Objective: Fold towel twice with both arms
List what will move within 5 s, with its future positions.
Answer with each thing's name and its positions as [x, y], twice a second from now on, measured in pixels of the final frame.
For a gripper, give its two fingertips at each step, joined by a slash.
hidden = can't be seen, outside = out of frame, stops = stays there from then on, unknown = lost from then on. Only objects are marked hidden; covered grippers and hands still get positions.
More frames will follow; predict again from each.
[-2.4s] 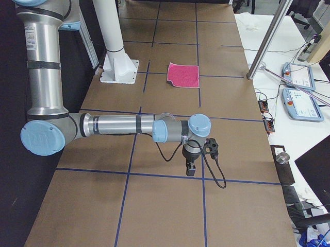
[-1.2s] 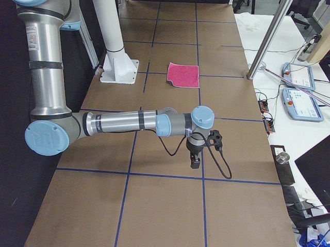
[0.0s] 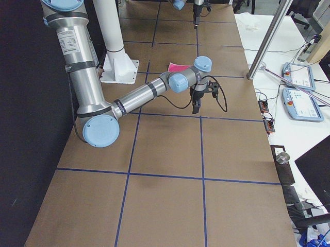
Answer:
robot's left gripper: [193, 25]/[194, 29] [186, 39]/[190, 44] [177, 49]/[184, 54] [172, 53]/[179, 58] [169, 54]/[177, 60] [166, 57]/[172, 63] [165, 58]/[172, 64] [165, 59]/[171, 66] [166, 61]/[172, 67] stops
robot's right gripper: [193, 101]/[194, 113] [188, 85]/[186, 95] [181, 77]/[177, 87] [176, 72]/[171, 81] [177, 75]/[172, 83] [175, 76]/[169, 84] [174, 78]/[169, 86] stops

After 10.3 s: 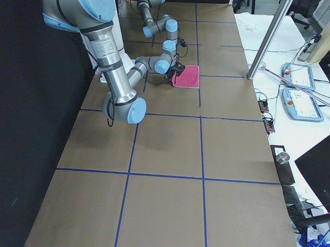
robot's left gripper: [172, 65]/[172, 65] [172, 62]/[172, 62] [168, 58]/[168, 58] [165, 58]/[165, 58] [165, 58]/[165, 58] [166, 59]/[166, 59] [168, 60]/[168, 60] [171, 61]/[171, 61] stops
robot's right gripper: [170, 81]/[170, 81] [172, 77]/[172, 77] [167, 75]/[167, 75] [163, 73]/[163, 73] [165, 74]/[165, 74] [165, 77]/[165, 77] [166, 78]/[166, 78] [167, 80]/[167, 80] [170, 79]/[170, 79] [172, 77]/[171, 77] [176, 77]/[176, 77]

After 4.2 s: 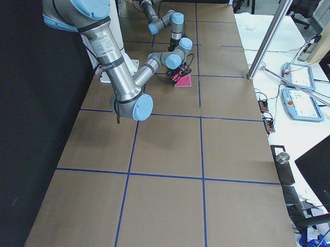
robot's left gripper: [173, 62]/[173, 62] [172, 62]/[172, 62] [174, 62]/[175, 62] [178, 63]/[178, 63] [180, 63]/[180, 63] [182, 62]/[183, 62] [183, 63]/[183, 63] [180, 60]/[187, 62] [182, 54]/[191, 56] [180, 52]/[186, 55] [175, 60]/[179, 64]
robot's right gripper: [171, 79]/[171, 79] [173, 76]/[173, 76] [178, 77]/[178, 77] [181, 77]/[181, 77] [184, 78]/[184, 78] [187, 80]/[187, 80] [187, 80]/[187, 81] [195, 80]/[186, 82] [203, 81]/[192, 85] [202, 86]/[192, 92] [200, 94]/[192, 102]

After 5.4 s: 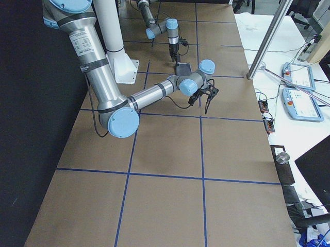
pink and grey towel: [184, 75] [184, 75] [184, 75] [184, 75] [184, 75] [184, 75] [184, 76] [186, 80] [187, 81] stops
robot's left gripper: [173, 62]/[177, 66] [173, 63]/[177, 67] [175, 65]/[176, 67] [175, 65]/[177, 66] [177, 65]/[177, 65] [177, 64]/[177, 64] [181, 68]/[181, 68] [186, 75]/[186, 75] [187, 81]/[187, 81] [188, 83]/[188, 83] [191, 75]/[186, 83]
robot's right gripper: [199, 96]/[191, 105] [199, 96]/[191, 105] [199, 96]/[191, 104] [200, 96]/[192, 104] [200, 96]/[192, 105] [201, 97]/[193, 106] [203, 98]/[194, 107] [204, 102]/[195, 112] [203, 109]/[194, 119] [202, 111]/[193, 121] [204, 113]/[195, 124]

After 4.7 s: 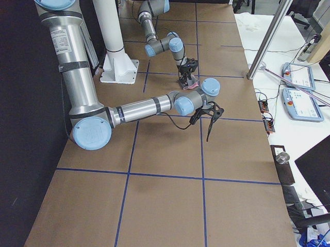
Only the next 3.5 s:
robot's left gripper: [189, 81]/[187, 85] [192, 67]/[187, 74] [197, 40]/[194, 45] [202, 16]/[200, 20] outside/[200, 4] outside outside/[191, 1] outside/[188, 3]
robot's right gripper: [202, 112]/[193, 123] [206, 113]/[197, 124] [210, 114]/[203, 127] [211, 119]/[208, 135] [204, 134]/[202, 151] [191, 155]/[190, 173] [181, 165]/[180, 183] [182, 165]/[180, 183]

